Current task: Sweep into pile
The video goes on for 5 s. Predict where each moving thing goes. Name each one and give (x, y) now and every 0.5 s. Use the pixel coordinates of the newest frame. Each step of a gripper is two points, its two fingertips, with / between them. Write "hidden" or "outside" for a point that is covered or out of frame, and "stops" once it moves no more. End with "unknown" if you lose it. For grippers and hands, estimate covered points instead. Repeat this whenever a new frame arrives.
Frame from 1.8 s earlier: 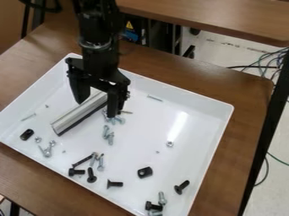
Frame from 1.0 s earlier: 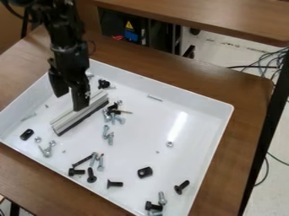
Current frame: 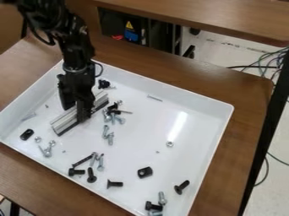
aluminum extrusion bar: (80, 112) (77, 111) (115, 122) (156, 132) (163, 132) (171, 131) (146, 114) (92, 98) (67, 95) (96, 92) (132, 128)
silver bolt: (106, 132) (106, 132) (106, 132) (106, 132) (106, 132) (106, 132) (106, 132) (99, 130) stops
silver bolt: (111, 138) (111, 138) (111, 138) (111, 138) (111, 138) (111, 138) (111, 138) (111, 138) (106, 140) (97, 149) (95, 151)
silver bolt: (119, 120) (119, 120) (119, 120) (119, 120) (119, 120) (119, 120) (114, 119) (72, 116) (42, 117) stops
silver bolt: (112, 118) (112, 118) (112, 118) (112, 118) (112, 118) (112, 118) (109, 118) (71, 111) (45, 110) stops
silver bolt: (106, 115) (106, 115) (106, 115) (106, 115) (106, 115) (106, 115) (104, 115) hidden (47, 105) (50, 105) (51, 105)
short black screw: (112, 107) (112, 107) (112, 107) (112, 107) (112, 107) (112, 107) (111, 106) (75, 99) (49, 96) (53, 94) (54, 94)
short black screw: (115, 112) (115, 112) (115, 112) (115, 112) (115, 112) (115, 112) (112, 111) hidden (49, 98) stops
stubby black fastener: (104, 84) (104, 84) (104, 84) (104, 84) (104, 84) (104, 84) (104, 84) hidden hidden (73, 75) (73, 75)
silver hex nut: (170, 144) (170, 144) (170, 144) (170, 144) hidden hidden hidden hidden hidden (65, 89) (65, 89)
robot gripper: (66, 110)/(81, 122) (68, 110)/(77, 121) (106, 122)/(118, 131) (147, 135)/(161, 140) (153, 135)/(168, 139) (159, 134)/(174, 138) (135, 117)/(150, 121) (81, 99)/(96, 104) (54, 94)/(70, 100) (83, 94)/(98, 99) (122, 130)/(137, 137)

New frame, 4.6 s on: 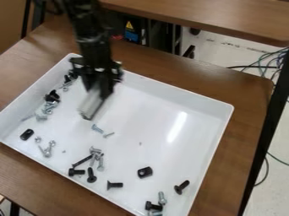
aluminum extrusion bar: (101, 91) (137, 133) (162, 157) (186, 181) (182, 178) (170, 168) (171, 166) (185, 175) (183, 173) (134, 142) (98, 124)
black countersunk screw: (182, 187) (182, 187) hidden hidden hidden hidden (182, 187) hidden hidden (171, 171) (182, 164)
silver hex bolt: (162, 198) (162, 198) (162, 198) (162, 198) (162, 198) (162, 198) (162, 198) (162, 198) (162, 198) (114, 174) (108, 173)
silver bolt: (97, 129) (97, 129) (97, 129) (97, 129) (97, 129) (97, 129) (97, 129) (97, 129) (97, 129) (92, 127) (66, 115)
silver bolt: (95, 151) (95, 151) (95, 151) (95, 151) (95, 151) (95, 151) (95, 151) (95, 151) (95, 151) (93, 149) (82, 140)
robot gripper: (89, 94)/(103, 99) (127, 135)/(142, 142) (150, 160)/(166, 168) (173, 185)/(191, 195) (168, 182)/(186, 191) (157, 172)/(175, 180) (157, 170)/(176, 177) (171, 177)/(191, 186) (170, 175)/(189, 184) (124, 142)/(140, 150) (88, 124)/(101, 132)

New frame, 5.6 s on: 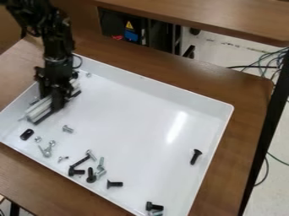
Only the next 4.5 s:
aluminum extrusion bar: (54, 102) (77, 113) (114, 144) (139, 169) (110, 149) (63, 129) (51, 122) (55, 120) (85, 127) (109, 133)
black countersunk screw: (115, 184) (115, 186) (114, 187) (111, 186) (101, 183) hidden hidden hidden hidden (40, 116)
black oval T-nut: hidden hidden (43, 111) (43, 111) (43, 111) hidden hidden hidden hidden (37, 109)
black oval T-nut: (27, 134) (27, 134) (27, 134) (27, 134) (26, 133) (23, 129) (14, 127) (7, 125) stops
black socket-head bolt: (76, 172) (76, 172) (76, 172) (76, 172) (62, 165) (26, 148) (11, 139) (3, 133) stops
black round-head screw: (91, 175) (91, 175) (91, 175) (91, 175) (75, 169) (34, 151) (16, 142) (7, 136) stops
silver hex bolt: (101, 173) (101, 173) (101, 173) (100, 173) (99, 174) hidden hidden (19, 144) (17, 140) (16, 137)
silver bolt: (101, 164) (101, 164) (101, 164) (101, 164) (101, 164) hidden hidden hidden hidden (28, 124)
silver bolt: (91, 155) (91, 155) (91, 155) (91, 155) (91, 155) hidden hidden (20, 120) stops
silver bolt: (34, 101) (35, 102) (35, 103) (35, 103) (34, 104) (33, 107) (30, 109) (28, 110) stops
silver bolt: (68, 129) (72, 124) (76, 122) (73, 125) (70, 127) hidden hidden hidden hidden (44, 106)
silver bolt: hidden hidden (31, 117) (31, 117) (31, 117) (30, 117) (27, 117) (24, 116) stops
silver bolt: hidden hidden (34, 110) (34, 110) (34, 110) (33, 111) (32, 112) (31, 113) stops
short black screw: hidden hidden (46, 97) (46, 97) (47, 97) hidden hidden hidden hidden (51, 95)
silver screw and nut cluster: (47, 149) (47, 149) (47, 149) (47, 149) (42, 145) (30, 135) (21, 130) (14, 128) stops
robot gripper: (44, 102)/(56, 111) (66, 115)/(78, 123) (101, 146)/(115, 156) (125, 170)/(142, 180) (98, 149)/(113, 158) (52, 130)/(64, 140) (41, 121)/(52, 131) (44, 117)/(56, 128) (73, 125)/(88, 137) (95, 132)/(113, 144)

